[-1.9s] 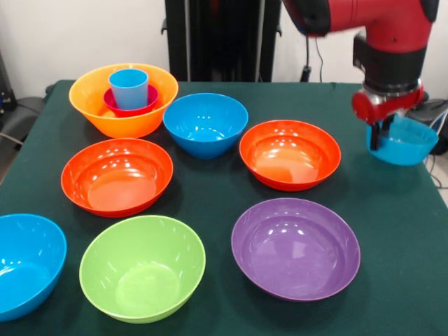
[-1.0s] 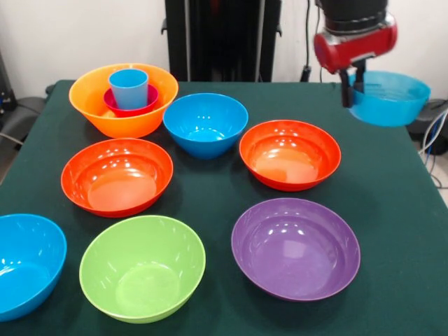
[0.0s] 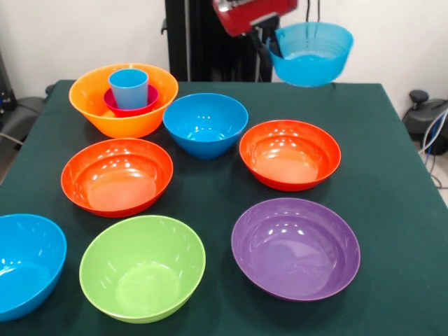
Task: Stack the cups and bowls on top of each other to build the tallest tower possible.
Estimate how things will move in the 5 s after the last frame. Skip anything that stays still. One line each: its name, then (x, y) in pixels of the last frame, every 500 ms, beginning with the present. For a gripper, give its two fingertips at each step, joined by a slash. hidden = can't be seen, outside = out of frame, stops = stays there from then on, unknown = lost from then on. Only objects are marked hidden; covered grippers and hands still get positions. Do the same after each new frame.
translucent blue bowl: (310, 55) (265, 38) (212, 48) (173, 50) (134, 42) (113, 38) (120, 42) (127, 43) (127, 43) (128, 44) (138, 48)
gripper: (274, 61)/(274, 61) (230, 44)/(230, 44) (180, 56)/(180, 56) (143, 61)/(143, 61) (105, 47)/(105, 47) (84, 43)/(84, 43) (95, 49)/(95, 49) (102, 51)/(102, 51) (102, 51)/(102, 51) (103, 51)/(103, 51) (114, 57)/(114, 57)

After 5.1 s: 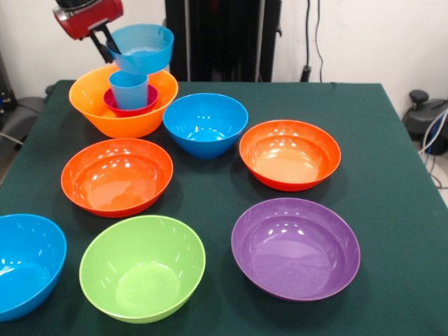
translucent blue bowl: (141, 49) (146, 55) (141, 57) (138, 55) (135, 55) (130, 60) (123, 61) (116, 59) stops
gripper: (117, 58)/(117, 58) (123, 65)/(123, 65) (119, 65)/(119, 65) (115, 64)/(115, 64) (114, 64)/(114, 64) (110, 68)/(110, 68) (102, 70)/(102, 70) (95, 69)/(95, 69) stops

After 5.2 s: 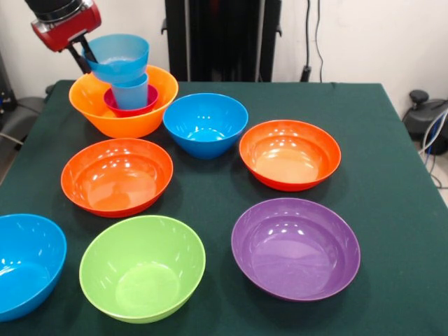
translucent blue bowl: (116, 59) (116, 59) (119, 57) (128, 53) (133, 50) (133, 50) (134, 51) (135, 52) (135, 52) (133, 53) (129, 55)
gripper: (95, 69)/(95, 69) (95, 69)/(95, 69) (98, 68)/(98, 68) (109, 64)/(109, 64) (115, 62)/(115, 62) (115, 62)/(115, 62) (115, 62)/(115, 62) (117, 63)/(117, 63) (117, 63)/(117, 63) (116, 64)/(116, 64) (110, 66)/(110, 66)

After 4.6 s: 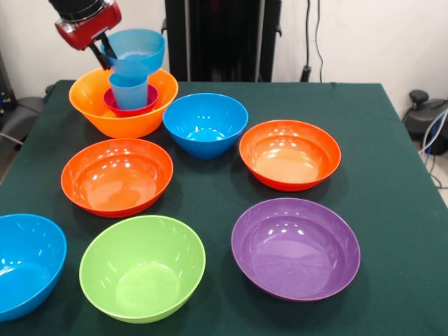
translucent blue bowl: (133, 53) (128, 56) (125, 58) (122, 59) (123, 60) (125, 61) (127, 61) stops
gripper: (114, 64)/(114, 64) (109, 67)/(109, 67) (105, 68)/(105, 68) (102, 69)/(102, 69) (103, 70)/(103, 70) (107, 71)/(107, 71) (108, 72)/(108, 72) stops

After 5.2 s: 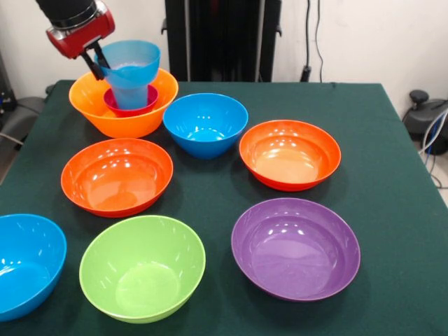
translucent blue bowl: (128, 64) (126, 64) (132, 83) (127, 87) (127, 87) (127, 85) (129, 77) (130, 75) (110, 81) (97, 97) (97, 97)
gripper: (108, 75)/(108, 75) (107, 74)/(107, 74) (112, 70)/(99, 78) (113, 67)/(94, 79) (112, 67)/(94, 79) (104, 73)/(103, 74) (103, 73)/(103, 73) (100, 72)/(100, 72) (89, 58)/(89, 58) (89, 29)/(89, 29) (104, 28)/(104, 28)

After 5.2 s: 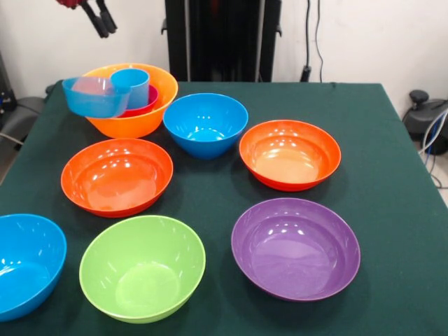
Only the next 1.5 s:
gripper: (112, 31)/(112, 31) (142, 69)/(142, 69) (208, 68)/(208, 68) (266, 40)/(266, 40)

